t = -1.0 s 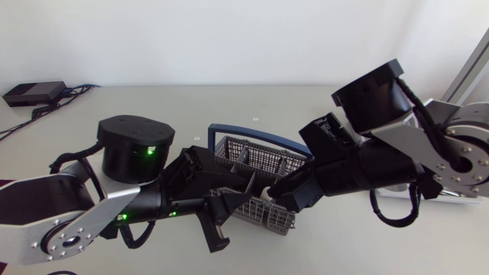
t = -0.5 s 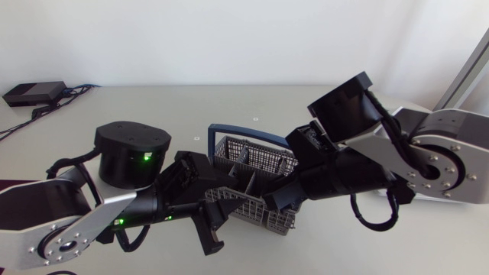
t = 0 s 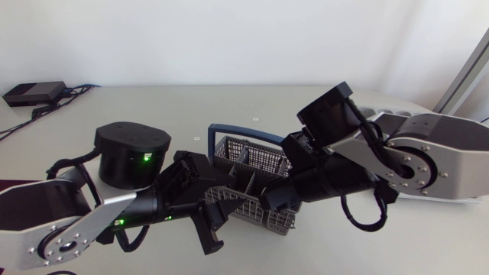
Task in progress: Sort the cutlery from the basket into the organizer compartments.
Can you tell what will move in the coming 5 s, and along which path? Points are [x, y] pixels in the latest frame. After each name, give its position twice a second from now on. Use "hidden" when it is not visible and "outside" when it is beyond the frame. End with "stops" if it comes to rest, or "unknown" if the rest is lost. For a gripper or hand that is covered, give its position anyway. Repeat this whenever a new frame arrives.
small white spoon: hidden hidden hidden [263, 199] [267, 196] [274, 186] [329, 185] [384, 184] [439, 183] [444, 188] [438, 189]
robot's left gripper: [234, 194] [234, 193] [232, 194] [231, 194] [231, 198] [231, 199] [230, 198] [227, 201] [225, 202] [225, 201] [206, 180]
robot's right gripper: [272, 195] [270, 193] [267, 192] [270, 190] [274, 191] [288, 176] [351, 157] [419, 160] [434, 171] [442, 179] [432, 171]

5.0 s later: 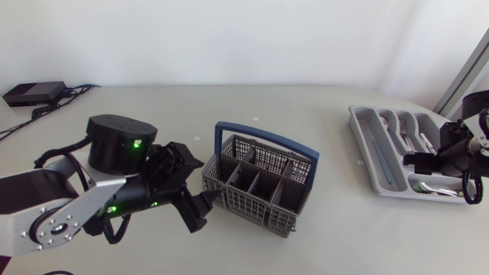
gray cutlery basket with blue handle: [261, 180] [261, 180] [261, 180] [249, 173] [238, 160] [239, 153] stops
robot's left gripper: [206, 180] [183, 149] [195, 165] [197, 172] [190, 168] [193, 162] [192, 161] [174, 150] [160, 145] [136, 132] [116, 128]
robot's right gripper: [432, 171] [376, 159] [331, 191] [303, 173] [286, 152] [284, 140] [290, 140] [311, 144] [330, 133] [374, 130] [411, 139]

